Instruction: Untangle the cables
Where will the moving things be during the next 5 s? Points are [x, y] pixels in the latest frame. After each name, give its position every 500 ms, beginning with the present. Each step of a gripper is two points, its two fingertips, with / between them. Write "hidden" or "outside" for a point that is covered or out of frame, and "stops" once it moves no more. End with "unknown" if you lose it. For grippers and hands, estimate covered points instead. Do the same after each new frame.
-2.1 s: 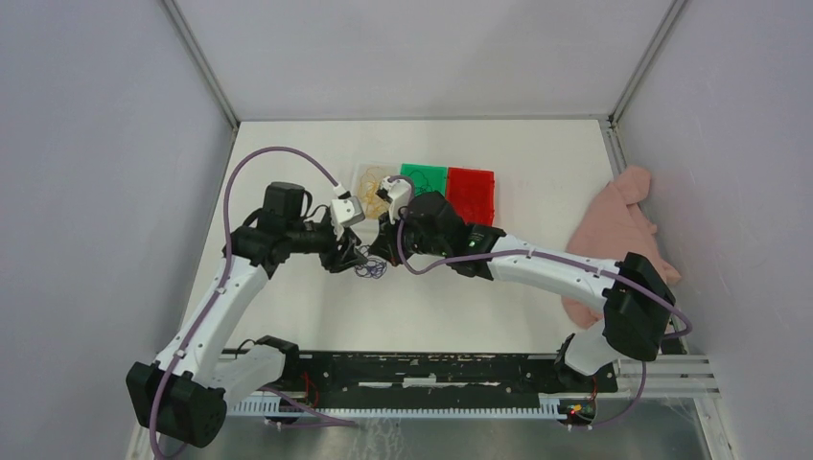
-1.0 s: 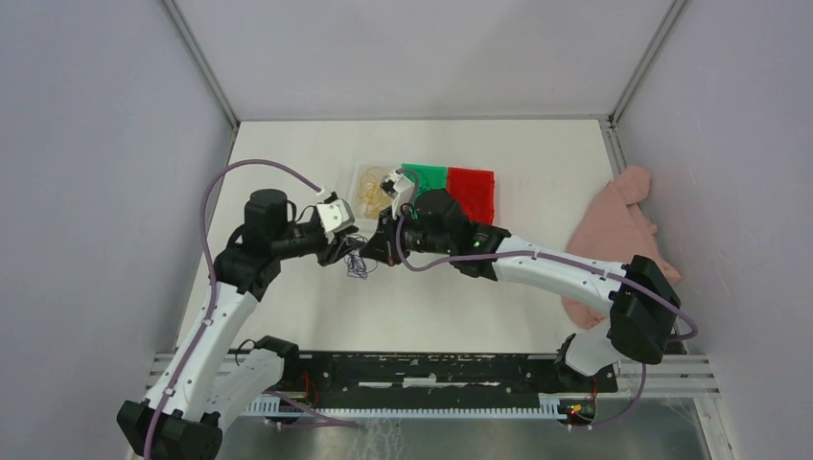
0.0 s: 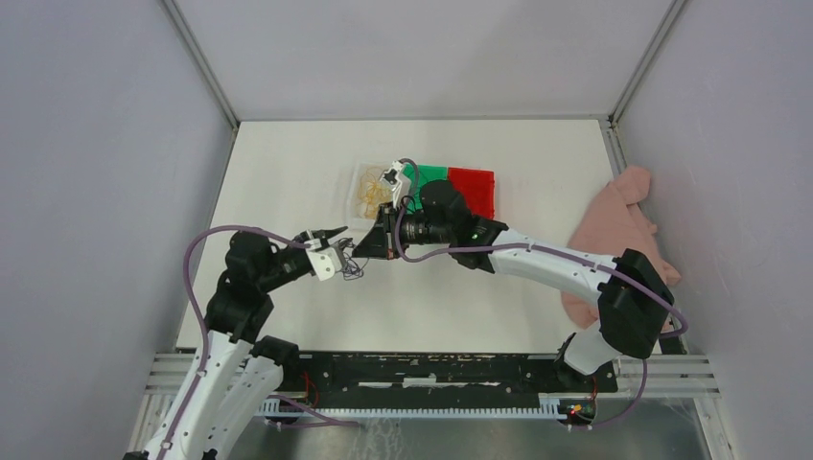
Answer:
thin purple cable: [352, 264] [349, 257] [347, 253] [345, 249] [344, 241] [346, 229] [352, 218] [341, 190] [331, 161] [267, 96] [301, 164]
thin dark cable: [353, 266] [351, 259] [349, 256] [347, 252] [346, 248] [351, 243] [364, 245] [380, 255] [386, 271] [393, 276] [403, 276]
robot's left gripper: [348, 227]/[352, 236] [349, 228]/[349, 228] [350, 226]/[350, 226] [352, 224]/[352, 224] [354, 213]/[354, 213] [347, 194]/[347, 194] [341, 179]/[341, 179] [314, 125]/[314, 125] [266, 29]/[266, 29] outside [273, 40]/[273, 40]
robot's right gripper: [354, 253]/[354, 253] [355, 247]/[355, 247] [386, 205]/[394, 203] [354, 232]/[363, 227] [337, 240]/[348, 235] [350, 244]/[361, 243] [375, 258]/[376, 258] [396, 270]/[396, 270] [399, 272]/[399, 272] [407, 293]/[423, 292] [388, 256]/[405, 248]

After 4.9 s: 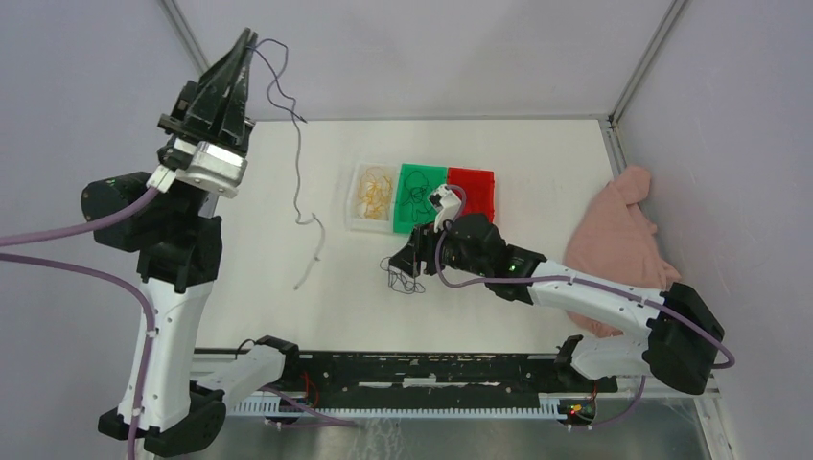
thin purple cable: [296, 163] [340, 176] [377, 150] [408, 169] [413, 164] [410, 154] [407, 151] [406, 151] [410, 160] [417, 185] [419, 199]
robot's left gripper: [255, 28]/[255, 28] [329, 77]/[329, 77] [379, 79]/[379, 79] [400, 85]/[400, 85] [407, 79]/[407, 79] [410, 82]/[410, 82] [402, 71]/[402, 71] [401, 66]/[401, 66] [411, 88]/[411, 88] [430, 139]/[430, 139] [423, 168]/[423, 168]
robot's right gripper: [390, 261]/[407, 253] [370, 233]/[387, 225] [425, 194]/[446, 194] [467, 186]/[489, 190] [475, 194]/[496, 200] [479, 198]/[500, 204] [478, 199]/[500, 205] [478, 201]/[499, 208] [481, 206]/[502, 212] [496, 195]/[517, 204] [501, 192]/[521, 202]

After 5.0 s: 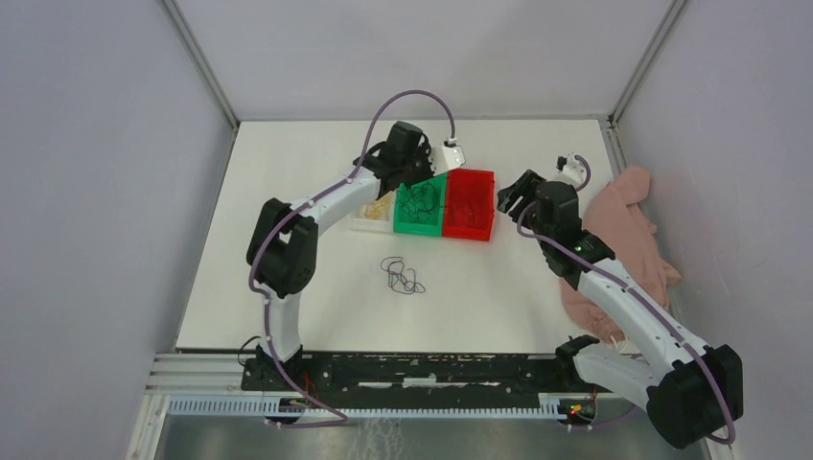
thin dark cable: [403, 276] [403, 276] [403, 276] [403, 276] [403, 276] [403, 276] [403, 276] [403, 275] [403, 272] [407, 241] [419, 198]
robot's left gripper: [424, 169]/[424, 169] [426, 170]/[427, 175] [430, 148]/[435, 178] [412, 157]/[413, 187] [417, 200]/[416, 202] [427, 193]/[427, 193] [425, 167]/[421, 200] [369, 136]/[379, 170] [317, 157]/[343, 186] [301, 162]/[331, 185] [285, 159]/[319, 176]
robot's right gripper: [501, 191]/[522, 202] [506, 190]/[527, 201] [503, 194]/[524, 205] [496, 201]/[516, 210] [497, 201]/[516, 210] [497, 202]/[515, 210] [489, 203]/[511, 211] [417, 239]/[441, 232] [392, 286]/[403, 278] [390, 230]/[390, 230] [411, 191]/[411, 191]

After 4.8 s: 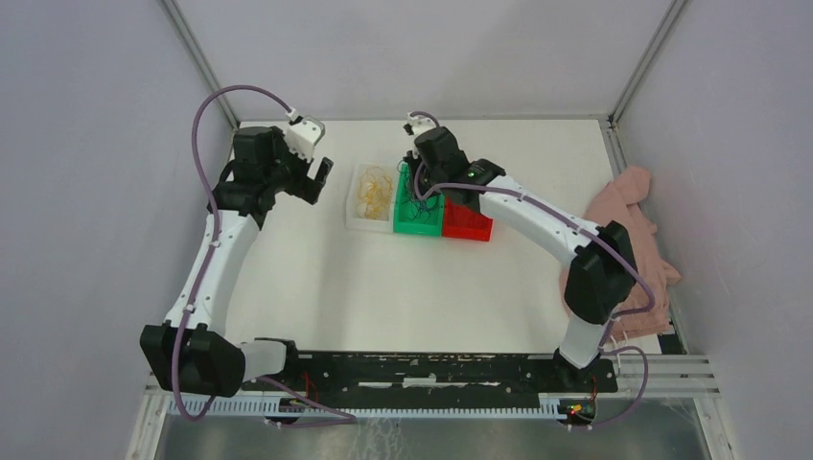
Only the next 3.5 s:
robot's left gripper: [291, 162]/[324, 181] [284, 158]/[319, 174] [278, 158]/[313, 172] [281, 161]/[315, 174] [299, 192]/[330, 200] [309, 215]/[338, 219] [296, 219]/[327, 222] [287, 215]/[320, 215]
robot's right gripper: [410, 187]/[410, 187] [415, 190]/[415, 190] [415, 184]/[429, 182] [416, 160]/[438, 158] [502, 178]/[538, 184] [560, 219]/[594, 232] [567, 224]/[601, 239] [543, 218]/[578, 225]

